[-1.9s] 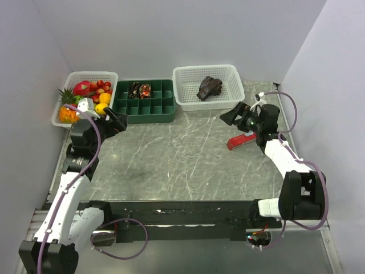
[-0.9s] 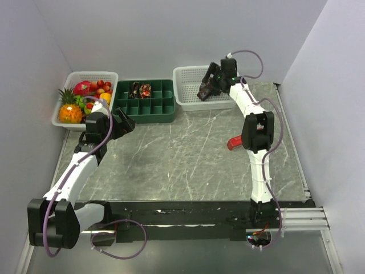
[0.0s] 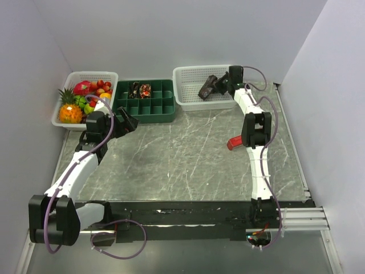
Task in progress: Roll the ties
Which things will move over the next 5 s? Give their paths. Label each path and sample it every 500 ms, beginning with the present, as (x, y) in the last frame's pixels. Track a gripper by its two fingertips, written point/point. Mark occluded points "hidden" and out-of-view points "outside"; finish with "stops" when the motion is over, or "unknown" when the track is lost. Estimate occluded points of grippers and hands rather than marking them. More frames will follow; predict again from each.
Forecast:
dark brown patterned tie: (210, 87) (196, 82) (171, 99) (181, 121) (182, 136) (182, 140) (182, 140) (183, 140) (183, 139) (185, 139) (186, 132)
robot's left gripper: (124, 127)/(138, 121) (121, 125)/(136, 120) (118, 129)/(132, 124) (122, 134)/(136, 129) (125, 134)/(138, 129) (124, 134)/(137, 129) (125, 135)/(138, 131) (125, 137)/(138, 132) (125, 137)/(138, 132) (125, 137)/(138, 132) (139, 139)/(151, 137)
robot's right gripper: (210, 86)/(210, 86) (205, 46)/(205, 46) (157, 87)/(157, 87) (175, 125)/(175, 125) (172, 148)/(173, 148) (178, 169)/(193, 158) (181, 153)/(196, 149) (182, 162)/(193, 161) (186, 160)/(190, 160) (189, 155)/(189, 155) (192, 146)/(192, 146)

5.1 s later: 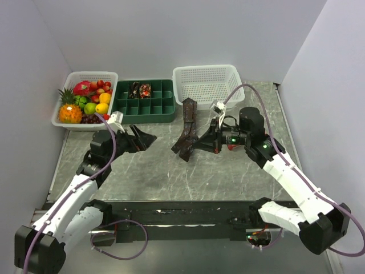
dark brown patterned tie: (186, 130) (189, 124) (167, 100) (141, 129) (157, 125) (181, 151) (199, 187) (199, 188) (198, 186) (189, 180) (179, 175)
robot's left gripper: (143, 138)/(155, 136) (147, 134)/(159, 133) (126, 129)/(141, 128) (116, 131)/(131, 128) (124, 128)/(139, 128) (144, 138)/(155, 149) (172, 160)/(172, 160) (186, 173)/(186, 173) (186, 175)/(186, 175) (169, 167)/(169, 167) (137, 165)/(137, 165)
robot's right gripper: (192, 145)/(192, 145) (198, 135)/(198, 135) (157, 83)/(157, 83) (126, 93)/(126, 93) (167, 71)/(167, 71) (184, 106)/(184, 106) (201, 152)/(201, 152) (205, 153)/(205, 153) (208, 155)/(208, 155) (210, 156)/(210, 156) (208, 149)/(208, 149)

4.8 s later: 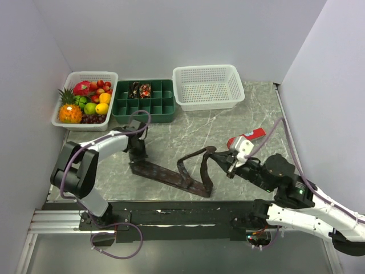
dark brown patterned tie: (179, 175) (179, 173) (182, 174) (182, 174) (182, 174) (178, 171) (166, 166) (161, 165) stops
long red box: (246, 139) (246, 138) (246, 138) (246, 138) (246, 138) (246, 139) (249, 139) (253, 140) stops
robot's left gripper: (145, 165)/(145, 165) (123, 164)/(123, 164) (120, 154)/(121, 154) (143, 162)/(143, 162) (147, 165)/(147, 165) (139, 161)/(139, 161) (125, 159)/(125, 159) (118, 159)/(118, 159) (109, 155)/(118, 150) (118, 155)/(129, 148) (122, 157)/(136, 148)
robot's right gripper: (208, 152)/(208, 152) (224, 143)/(226, 142) (225, 143)/(246, 138) (212, 134)/(232, 134) (208, 142)/(212, 143) (211, 147)/(211, 147) (226, 143)/(226, 143) (236, 147)/(236, 147) (232, 143)/(232, 143) (196, 156)/(197, 155) (192, 157)/(192, 157)

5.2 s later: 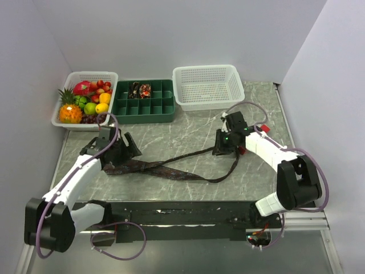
dark brown patterned tie: (160, 166) (160, 166) (161, 163) (161, 159) (159, 154) stops
robot's left gripper: (126, 162)/(141, 154) (151, 168)/(162, 167) (164, 172)/(169, 172) (167, 162)/(173, 161) (152, 150)/(168, 149) (115, 159)/(128, 148) (95, 159)/(103, 145) (94, 162)/(101, 149) (103, 160)/(108, 151) (107, 154)/(107, 153) (100, 149)/(100, 149)
robot's right gripper: (212, 153)/(215, 154) (211, 160)/(214, 161) (224, 159)/(226, 159) (235, 151)/(237, 152) (235, 146)/(237, 147) (203, 150)/(205, 150) (177, 147)/(177, 147) (173, 154)/(173, 154) (174, 155)/(174, 155) stops

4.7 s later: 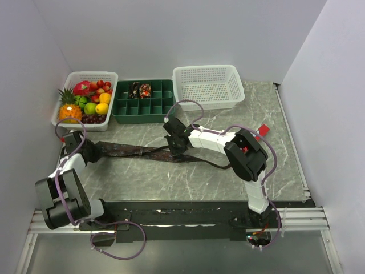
robot's left gripper: (105, 151)/(105, 151) (100, 148)/(100, 148) (99, 148)/(99, 148) (93, 148)/(101, 137) (100, 138)/(108, 130) (124, 145)/(124, 145) (124, 142)/(124, 142) (109, 149)/(109, 149) (104, 151)/(104, 151) stops
robot's right gripper: (175, 155)/(175, 155) (177, 154)/(177, 154) (178, 154)/(178, 154) (179, 153)/(179, 153) (182, 153)/(182, 153) (191, 151)/(191, 151) (207, 149)/(207, 149) (217, 149)/(217, 149) (222, 157)/(222, 157) (226, 154)/(226, 154) (217, 143)/(234, 146)

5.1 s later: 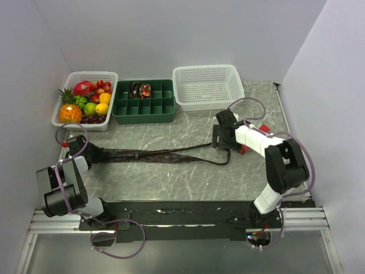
robot's left gripper: (106, 151)/(106, 151) (107, 150)/(107, 150) (107, 149)/(107, 149) (107, 149)/(107, 149) (107, 149)/(107, 149) (107, 149)/(107, 149) (107, 149)/(107, 149) (107, 149)/(107, 149) (116, 137)/(119, 135) (167, 159)/(167, 159) (208, 176)/(208, 176)
robot's right gripper: (216, 147)/(233, 149) (221, 142)/(221, 142) (227, 141)/(227, 141) (227, 141)/(227, 141) (226, 137)/(226, 137) (229, 146)/(229, 146) (228, 161)/(228, 161) (232, 169)/(232, 169) (232, 171)/(232, 171) (232, 173)/(232, 173) (234, 174)/(234, 174)

